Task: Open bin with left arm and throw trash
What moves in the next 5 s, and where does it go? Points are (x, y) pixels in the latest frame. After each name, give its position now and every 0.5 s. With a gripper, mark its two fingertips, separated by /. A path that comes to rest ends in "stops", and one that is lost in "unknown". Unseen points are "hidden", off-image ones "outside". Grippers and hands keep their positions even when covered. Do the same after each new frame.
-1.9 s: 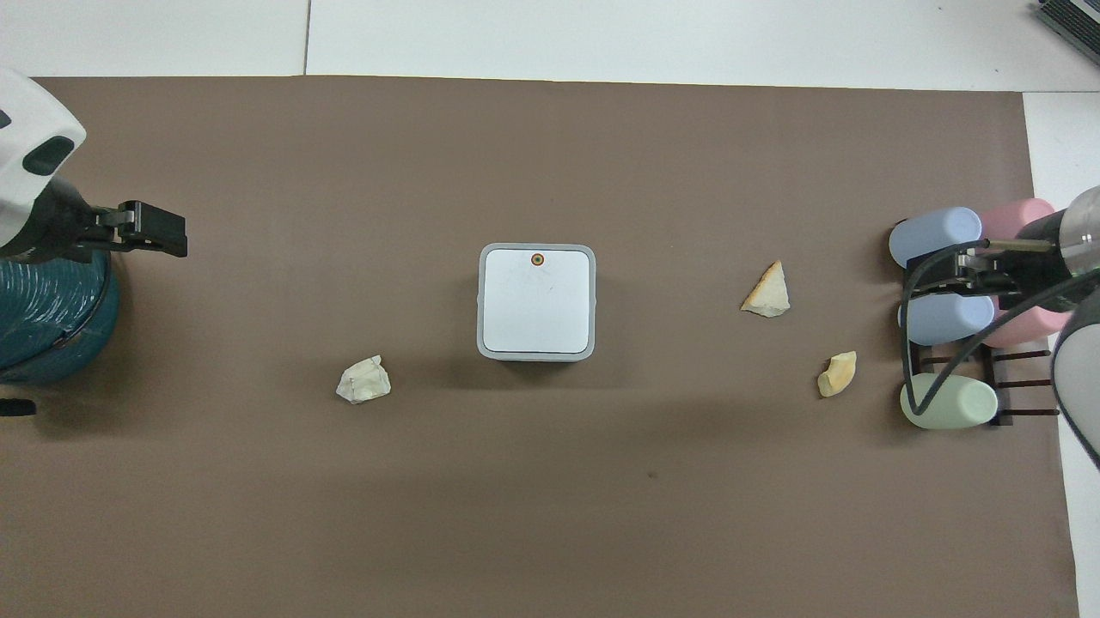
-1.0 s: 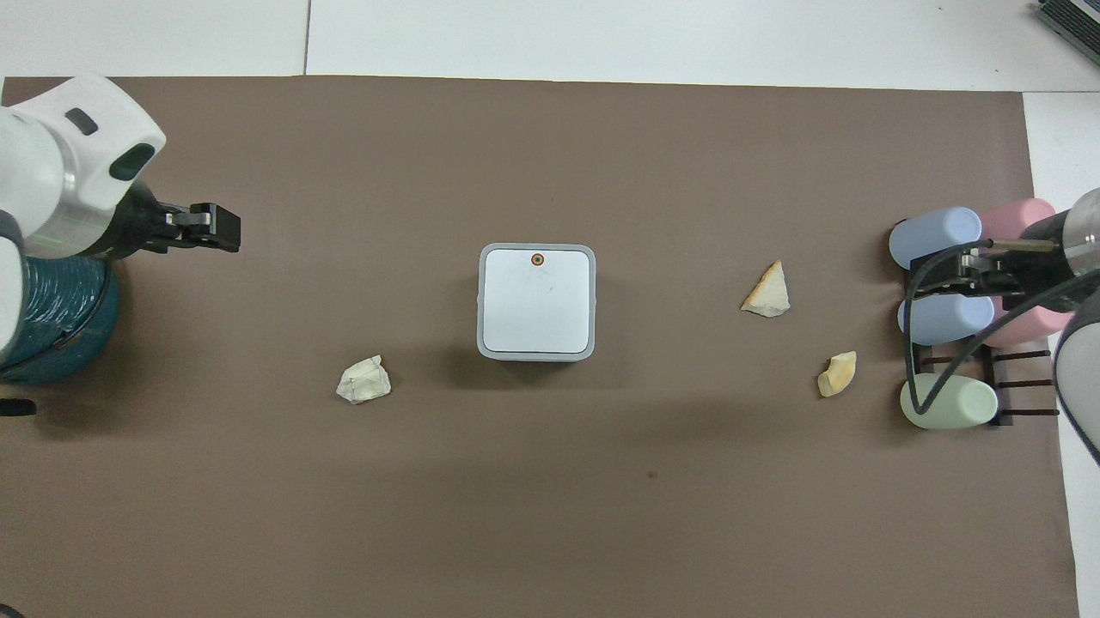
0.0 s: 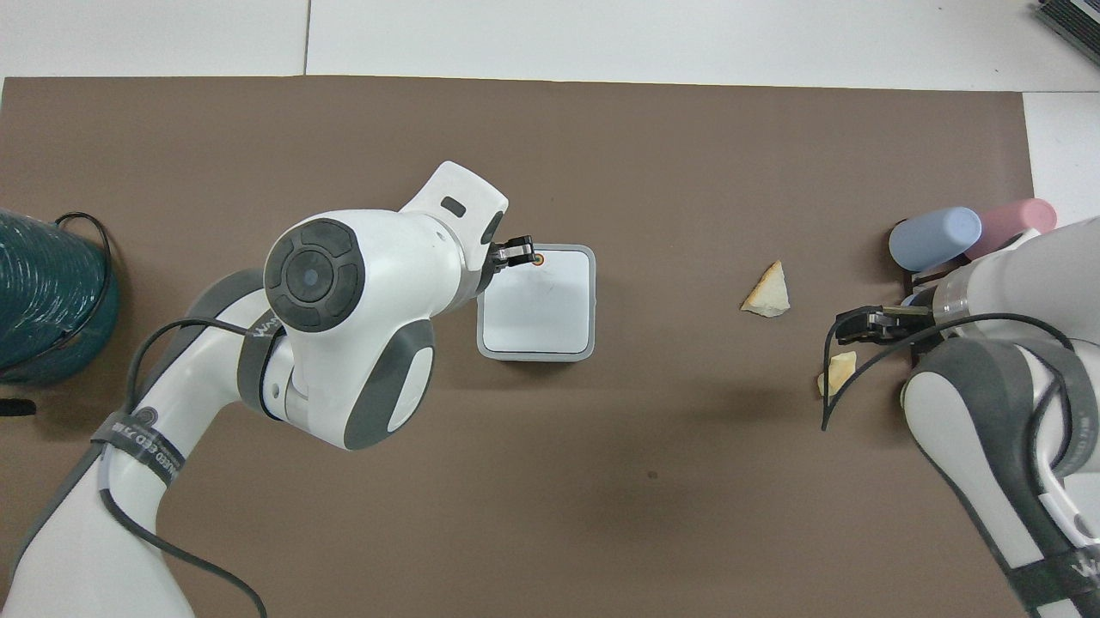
crumpled white paper: hidden hidden hidden hidden (363, 381) (363, 381) (363, 381) (363, 381) (359, 382) (357, 359) (420, 313)
small yellowish food scrap: (837, 374) (837, 374) (837, 375) (836, 377) (835, 379) (833, 363) (737, 311) (610, 288) (534, 294) (516, 287) (518, 273)
robot's left gripper: (503, 250)/(496, 251) (538, 288)/(531, 289) (543, 296)/(537, 297) (545, 294)/(538, 295) (495, 250)/(487, 252) (404, 225)/(374, 234) (369, 297)/(304, 304) (374, 353)/(314, 340) (376, 371)/(342, 361) (362, 325)/(360, 324) (415, 254)/(413, 253)
robot's right gripper: (917, 343)/(845, 335) (901, 353)/(835, 344) (877, 356)/(815, 351) (864, 360)/(808, 359) (838, 362)/(829, 362) (819, 315)/(816, 315) (704, 275)/(702, 274) (597, 256)/(595, 255) (549, 283)/(532, 275) (581, 289)/(524, 260) (590, 287)/(533, 256)

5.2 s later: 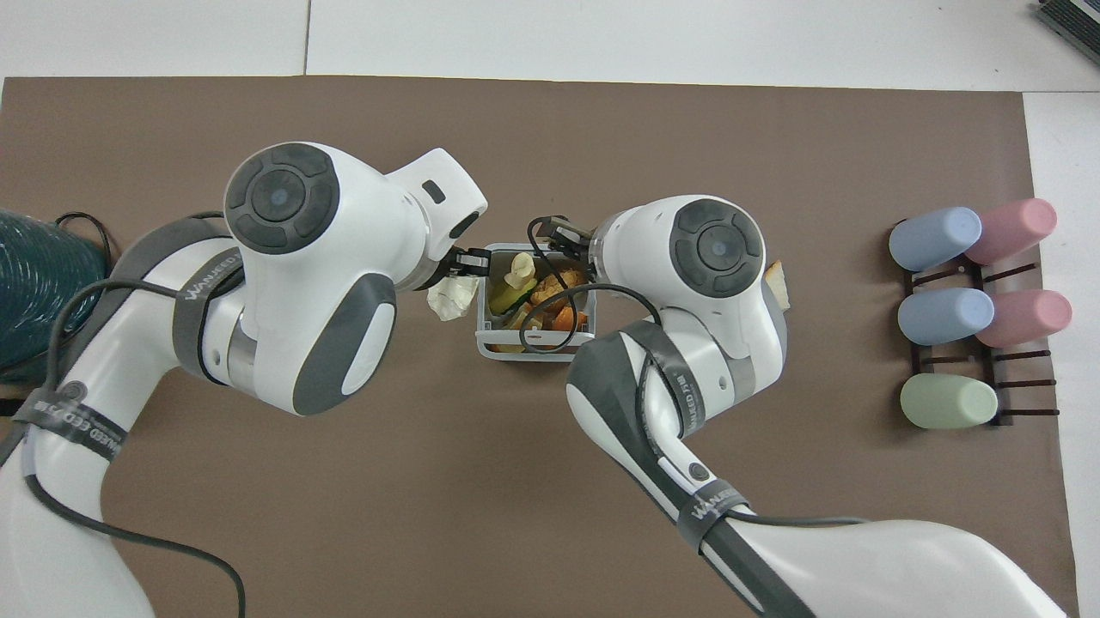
crumpled white paper: (452, 295) (538, 312) (552, 311) (565, 311) (566, 311) (566, 311) (566, 311) (566, 311) hidden (566, 311) (566, 311)
triangular bread piece: (768, 292) hidden (768, 292) (772, 292) (775, 294) (763, 285) (690, 282) (573, 290) (534, 295) stops
robot's left gripper: (449, 262)/(448, 262) (538, 285)/(533, 285) (566, 281)/(506, 279) (380, 216)/(311, 224) (129, 237)/(32, 232) (152, 242)/(57, 234) stops
robot's right gripper: (615, 276)/(559, 244) (721, 263)/(662, 242) (789, 286)/(733, 275) (792, 290)/(744, 285) (786, 285)/(766, 284) (755, 265)/(745, 264) (662, 246)/(652, 243) (578, 276)/(568, 272) (574, 286)/(542, 271) (605, 285)/(544, 257) (749, 273)/(678, 255)

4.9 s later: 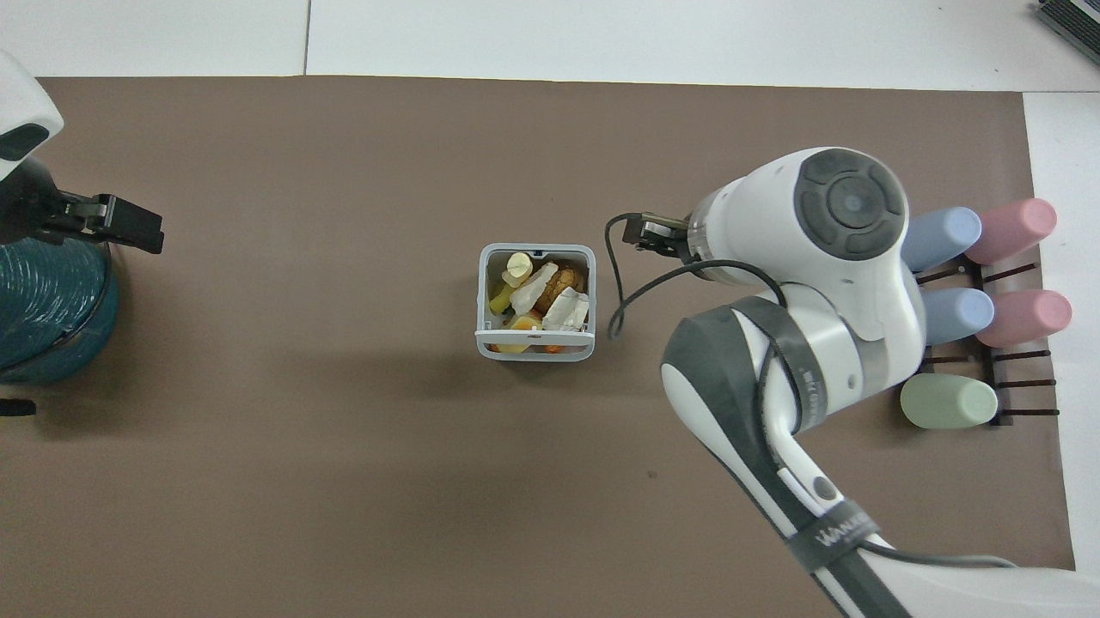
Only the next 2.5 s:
robot's right gripper: (713, 263)/(645, 243) (906, 294)/(827, 281) (1022, 278)/(928, 263) (1034, 289)/(938, 276) (1019, 294)/(923, 283) (1009, 299)/(915, 292)

